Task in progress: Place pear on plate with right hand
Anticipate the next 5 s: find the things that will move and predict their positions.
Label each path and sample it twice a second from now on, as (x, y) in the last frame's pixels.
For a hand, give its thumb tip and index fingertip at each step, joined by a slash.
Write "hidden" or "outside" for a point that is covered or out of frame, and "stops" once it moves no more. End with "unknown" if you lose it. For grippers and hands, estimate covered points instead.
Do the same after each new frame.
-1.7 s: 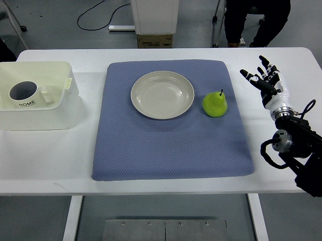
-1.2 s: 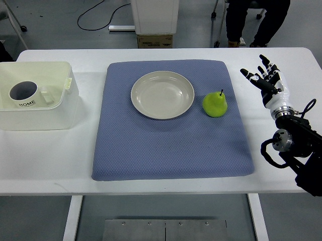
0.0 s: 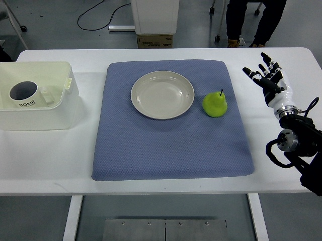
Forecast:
green pear: (215, 104) (215, 104) (215, 104) (215, 104) (215, 104) (215, 104) (215, 104) (215, 104) (214, 105) (213, 107) (206, 91)
black and white robot hand: (243, 69)/(262, 54) (240, 78)/(256, 60) (236, 87)/(250, 66) (232, 95)/(245, 73) (227, 101)/(239, 78) (216, 97)/(228, 74) (212, 99)/(224, 75) (207, 101)/(219, 77) (204, 106)/(215, 83) (202, 109)/(211, 90) (195, 93)/(203, 74)

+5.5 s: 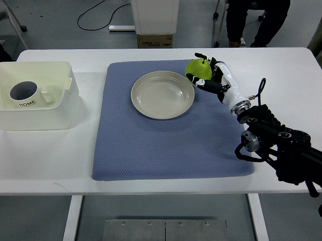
green pear: (198, 72) (179, 69) (179, 77) (179, 85) (179, 94) (179, 98) stops
black and white robot hand: (187, 75)/(195, 54) (167, 73)/(175, 51) (167, 81)/(174, 61) (165, 88)/(172, 66) (164, 94)/(171, 70) (162, 97)/(169, 71) (164, 97)/(171, 71) (177, 95)/(184, 70) (192, 94)/(200, 68) (216, 88)/(228, 65) (238, 81)/(253, 62)

